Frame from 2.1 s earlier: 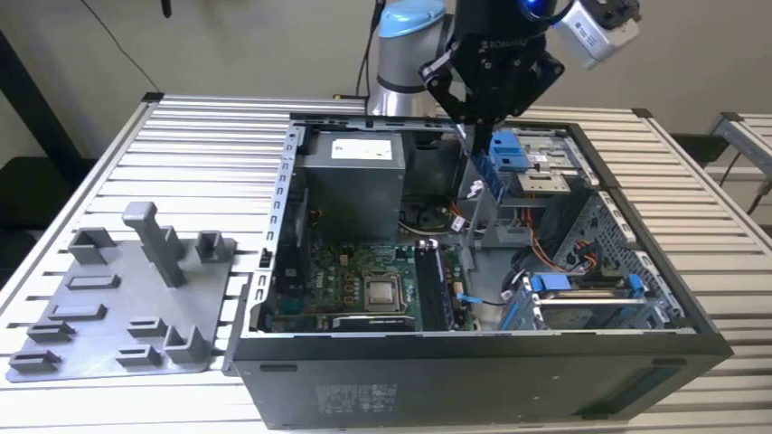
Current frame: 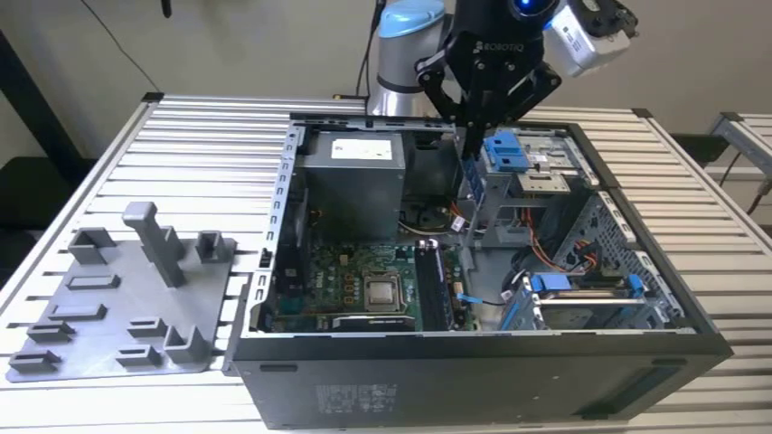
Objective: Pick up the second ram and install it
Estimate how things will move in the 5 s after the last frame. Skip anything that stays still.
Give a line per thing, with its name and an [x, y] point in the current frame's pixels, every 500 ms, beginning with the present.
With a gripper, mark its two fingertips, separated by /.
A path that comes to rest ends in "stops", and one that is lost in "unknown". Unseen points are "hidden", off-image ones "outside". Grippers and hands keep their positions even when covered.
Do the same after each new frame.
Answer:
RAM stick: [472, 165] [470, 169] [469, 173] [468, 175] [468, 175] [467, 177] [466, 180] [466, 182] [465, 184] stops
gripper: [467, 154]/[464, 154] [466, 157]/[463, 157] [466, 160]/[462, 160] [465, 161]/[462, 161] [465, 161]/[462, 161] [465, 164]/[461, 164] [464, 166]/[461, 166] [464, 167]/[460, 167] stops

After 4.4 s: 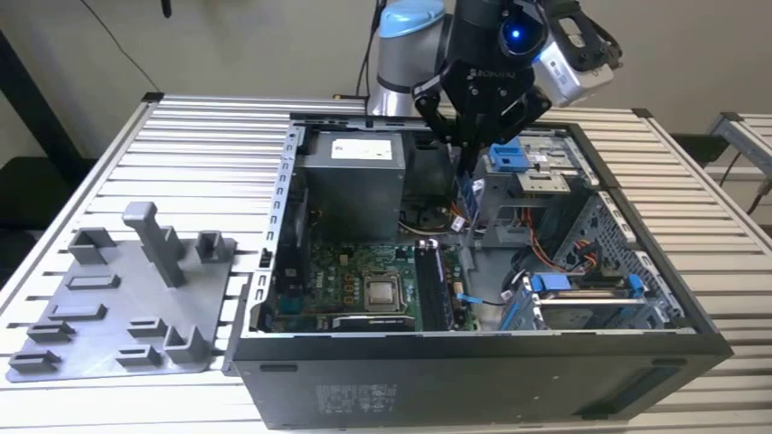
RAM stick: [464, 186] [464, 188] [464, 190] [463, 193] [462, 197] [461, 200] [461, 204] [460, 208] [459, 211] [458, 217] [457, 222]
gripper: [463, 170]/[460, 170] [463, 172]/[459, 172] [462, 174]/[459, 174] [461, 177]/[458, 177] [461, 181]/[458, 181] [460, 184]/[457, 184] [459, 188]/[456, 188] [458, 191]/[455, 191] [457, 196]/[454, 196] [455, 202]/[452, 202] [455, 205]/[452, 205]

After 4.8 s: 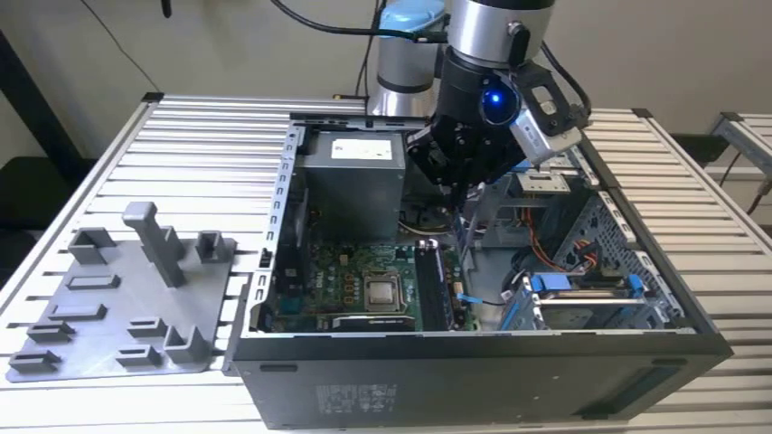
RAM stick: [457, 221] [456, 223] [455, 225] [454, 229] [451, 235] [447, 240] [444, 245] [442, 249] [441, 251] [439, 256] [438, 260]
gripper: [455, 204]/[452, 205] [455, 206]/[452, 206] [455, 209]/[452, 209] [453, 213]/[450, 213] [451, 218]/[447, 218] [446, 224]/[443, 225] [444, 229]/[441, 229] [443, 233]/[440, 233] [440, 237]/[437, 237] [438, 241]/[435, 241] [437, 246]/[435, 246]

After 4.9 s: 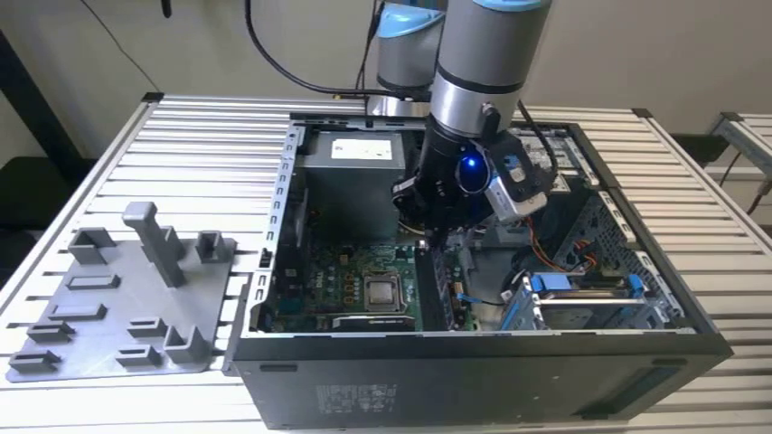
RAM stick: [438, 259] [436, 264] [435, 269] [434, 272] [434, 272] [434, 274] [433, 277] [433, 280] stops
gripper: [438, 245]/[435, 245] [437, 250]/[434, 250] [436, 253]/[433, 253] [435, 256]/[432, 256] [435, 256]/[432, 256] [435, 259]/[432, 259] [435, 262]/[432, 262] [434, 265]/[431, 265] stops

